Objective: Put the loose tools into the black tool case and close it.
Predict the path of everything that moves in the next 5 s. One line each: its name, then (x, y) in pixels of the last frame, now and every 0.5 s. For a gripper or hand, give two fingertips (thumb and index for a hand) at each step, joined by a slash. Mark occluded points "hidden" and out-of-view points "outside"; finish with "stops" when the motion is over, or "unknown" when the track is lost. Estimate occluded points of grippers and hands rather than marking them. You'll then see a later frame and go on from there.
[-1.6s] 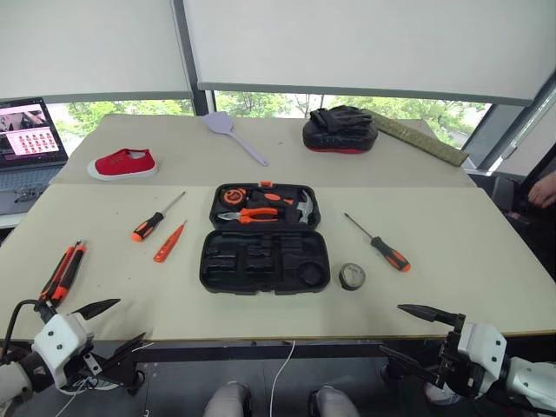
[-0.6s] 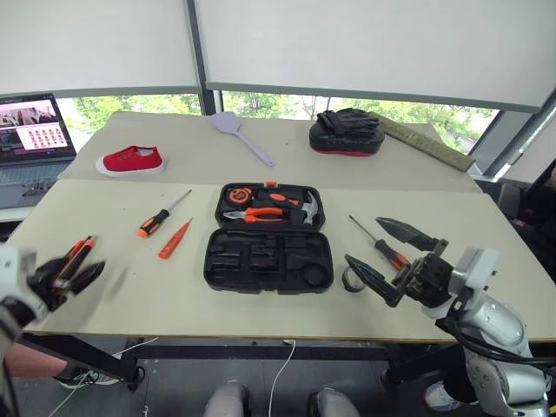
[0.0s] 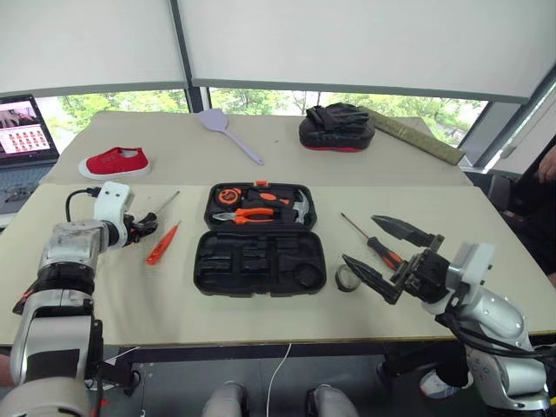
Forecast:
black and orange screwdriver: (149, 222) (204, 225) (246, 230) (242, 238) (247, 238) (248, 241) (248, 242) (249, 242) (250, 242) (248, 242) (241, 243)
black and orange screwdriver: (380, 248) (381, 248) (383, 248) (385, 248) (385, 248) (384, 248) (381, 248) (383, 248) (385, 248) (387, 247) (288, 225)
left gripper: (156, 215)/(158, 224) (209, 221)/(210, 229) (251, 228)/(251, 235) (247, 234)/(247, 240) (255, 228)/(255, 234) (259, 233)/(259, 238) (273, 222)/(273, 229) (215, 237)/(229, 272) (200, 240)/(216, 274) (207, 246)/(221, 283) (193, 243)/(211, 279)
right gripper: (371, 217)/(342, 255) (380, 222)/(356, 260) (385, 226)/(365, 264) (378, 228)/(359, 266) (376, 228)/(357, 267) (375, 245)/(358, 280) (410, 246)/(382, 273) (452, 284)/(419, 301) (413, 240)/(387, 258) (400, 249)/(388, 257) (301, 220)/(303, 236)
bystander's hand: (546, 180)/(539, 180) (543, 181)/(536, 180) (540, 182)/(533, 181) (543, 183)/(536, 183) (543, 184)/(536, 184) (543, 184)/(536, 184) (540, 182)/(533, 182) (543, 182)/(537, 181) (549, 182)/(543, 181) (546, 180)/(539, 180) (534, 172)/(526, 172)

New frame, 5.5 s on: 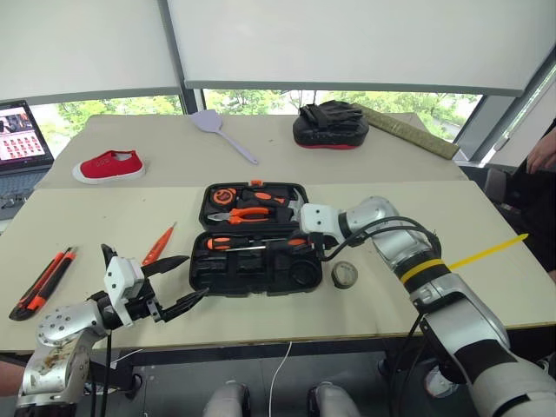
black and orange screwdriver: (276, 246) (278, 247) (279, 249) (279, 250) (279, 250) (282, 250) (284, 250) (286, 250) (287, 249) (284, 249) (280, 249)
orange voltage tester pen: (158, 246) (159, 246) (160, 245) (159, 246) (158, 247) (162, 245) (162, 244) (189, 239) (233, 237) (234, 249) (234, 256)
left gripper: (189, 257)/(209, 288) (193, 250)/(214, 280) (196, 241)/(220, 270) (146, 256)/(175, 279) (62, 285)/(101, 295) (90, 269)/(127, 275) (139, 242)/(162, 247) (183, 236)/(187, 243) (222, 232)/(221, 245) (224, 245)/(223, 255) (227, 250)/(226, 258)
right gripper: (288, 238)/(288, 250) (277, 238)/(277, 248) (262, 239)/(263, 245) (275, 235)/(274, 250) (302, 222)/(298, 255) (325, 217)/(315, 258) (328, 202)/(318, 249) (336, 204)/(327, 250) (352, 215)/(343, 258) (353, 220)/(342, 261) (353, 224)/(340, 265)
bystander's hand: (535, 170)/(527, 170) (536, 171)/(529, 171) (537, 172)/(529, 172) (537, 172)/(529, 172) (537, 172)/(529, 172) (540, 174)/(533, 174) (543, 176)/(536, 176) (546, 179)/(539, 179) (547, 180)/(541, 180) (543, 177)/(536, 177) (539, 174)/(532, 174)

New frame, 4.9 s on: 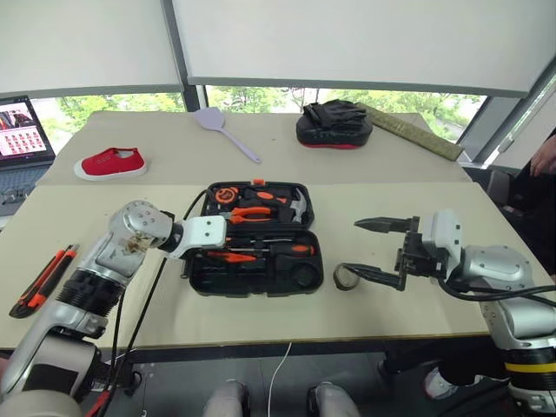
orange and black utility knife: (43, 281) (47, 278) (49, 278) (49, 281) (49, 281) (54, 275) (52, 278) (102, 259) (195, 263) (237, 275) (239, 279)
left gripper: (225, 253)/(223, 261) (236, 240)/(236, 248) (238, 241)/(237, 248) (230, 248)/(228, 253) (122, 248)/(144, 268) outside (53, 270)/(62, 275) (109, 245)/(118, 257) (202, 253)/(201, 272) (240, 273)/(244, 286) (247, 267)/(248, 278)
right gripper: (354, 223)/(341, 264) (352, 227)/(339, 267) (349, 227)/(338, 267) (347, 225)/(335, 264) (345, 231)/(330, 273) (333, 254)/(322, 303) (324, 243)/(313, 293) (333, 240)/(323, 289) (349, 242)/(340, 291) (357, 251)/(350, 298) (355, 252)/(349, 298)
bystander's hand: (539, 174)/(531, 174) (542, 176)/(535, 176) (541, 176)/(534, 176) (538, 175)/(529, 175) (531, 173)/(520, 174) (536, 182)/(526, 182) (531, 179)/(520, 179) (535, 182)/(524, 182) (534, 180)/(524, 180) (527, 186)/(517, 185) (511, 232)/(499, 223)

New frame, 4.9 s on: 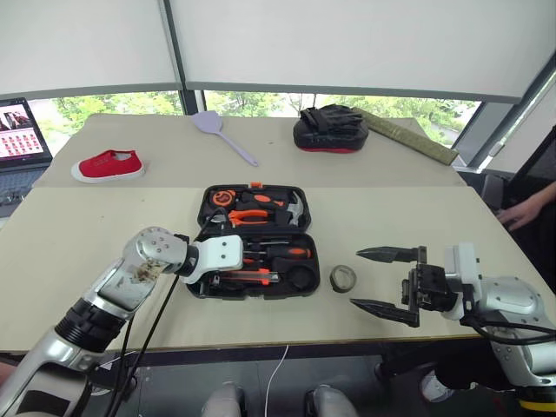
roll of black tape: (343, 278) (342, 278) (343, 279) (343, 280) (343, 280) (343, 280) (346, 281) (340, 279) (316, 273) (306, 280) (306, 280)
left gripper: (243, 274)/(245, 286) (262, 239)/(261, 246) (257, 253)/(256, 259) (251, 266)/(251, 273) (242, 272)/(243, 285) (233, 270)/(237, 299) (228, 270)/(234, 314) (226, 270)/(232, 312) (224, 269)/(234, 310) (228, 269)/(237, 310) (219, 256)/(224, 283)
right gripper: (355, 253)/(349, 300) (354, 248)/(347, 293) (354, 251)/(346, 295) (354, 254)/(344, 296) (356, 258)/(346, 298) (356, 265)/(346, 303) (349, 275)/(341, 312) (339, 277)/(333, 295) (313, 273)/(309, 283) (303, 279)/(298, 289) (304, 261)/(301, 269)
bystander's hand: (509, 228)/(497, 218) (518, 248)/(509, 241) (517, 245)/(507, 236) (516, 241)/(505, 232) (517, 241)/(506, 232) (518, 241)/(506, 231) (528, 238)/(516, 233) (526, 248)/(515, 240) (519, 247)/(511, 239) stops

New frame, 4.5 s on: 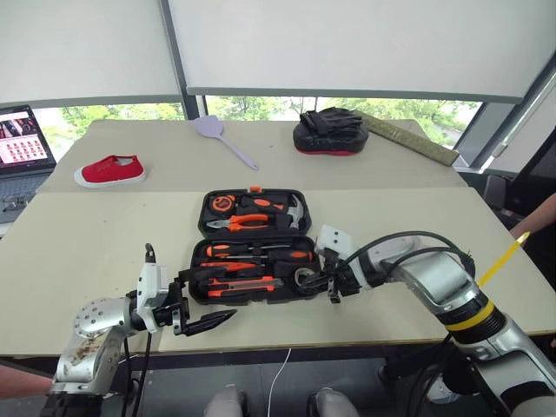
black and orange screwdriver: (240, 249) (240, 249) (240, 249) (255, 254) (281, 271) (275, 273) (275, 271) (276, 270) (270, 262) hidden hidden
black and orange screwdriver: (279, 255) (280, 256) (280, 256) (296, 262) (325, 281) (318, 284) (319, 283) (320, 282) (313, 274) hidden hidden
orange voltage tester pen: (230, 266) (231, 266) (231, 267) (246, 271) (272, 288) (263, 291) (265, 290) (266, 288) (259, 278) hidden hidden
orange and black utility knife: (242, 286) (242, 286) (243, 286) (258, 292) (285, 312) (277, 316) (278, 315) (279, 314) (270, 302) hidden hidden
roll of black tape: (306, 280) (306, 280) (306, 281) (322, 288) (355, 311) (348, 316) (348, 315) (349, 315) (339, 305) hidden hidden
black tool case: (255, 248) (256, 248) (257, 248) (272, 252) (301, 269) (293, 272) (294, 270) (295, 269) (288, 252) (282, 271) (282, 285)
left gripper: (228, 269)/(237, 310) (219, 256)/(224, 283) (210, 243)/(212, 255) (219, 239)/(218, 243) (241, 250)/(242, 257) (220, 243)/(231, 254) (237, 237)/(241, 245) (253, 231)/(252, 235) (237, 222)/(236, 226) (207, 240)/(215, 252) (182, 250)/(197, 267)
right gripper: (303, 279)/(298, 289) (304, 261)/(301, 269) (305, 243)/(303, 249) (321, 238)/(321, 242) (350, 255)/(348, 260) (356, 251)/(351, 261) (352, 244)/(349, 252) (347, 238)/(347, 243) (346, 228)/(345, 233) (352, 252)/(348, 267) (365, 269)/(357, 290)

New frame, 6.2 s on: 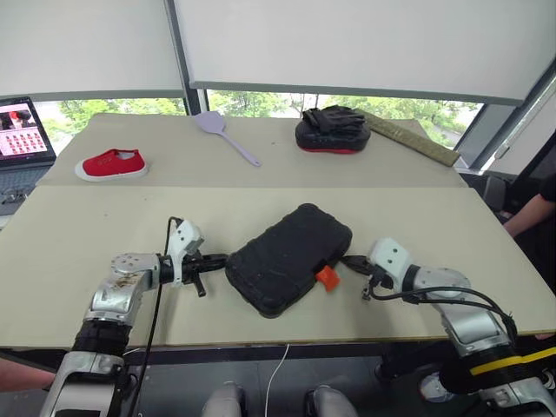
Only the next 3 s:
black tool case: (288, 260) (289, 260) (287, 261) (286, 261) (282, 261) stops
left gripper: (229, 256)/(228, 262) (252, 243)/(252, 247) (297, 249)/(297, 252) (297, 250)/(297, 253) (296, 250)/(296, 254) (277, 251)/(280, 260) (191, 242)/(207, 273)
right gripper: (341, 257)/(341, 262) (355, 269)/(355, 273) (334, 277)/(333, 280) (319, 284)/(318, 288) (316, 277)/(315, 281) (318, 256)/(315, 264) (376, 257)/(361, 291)

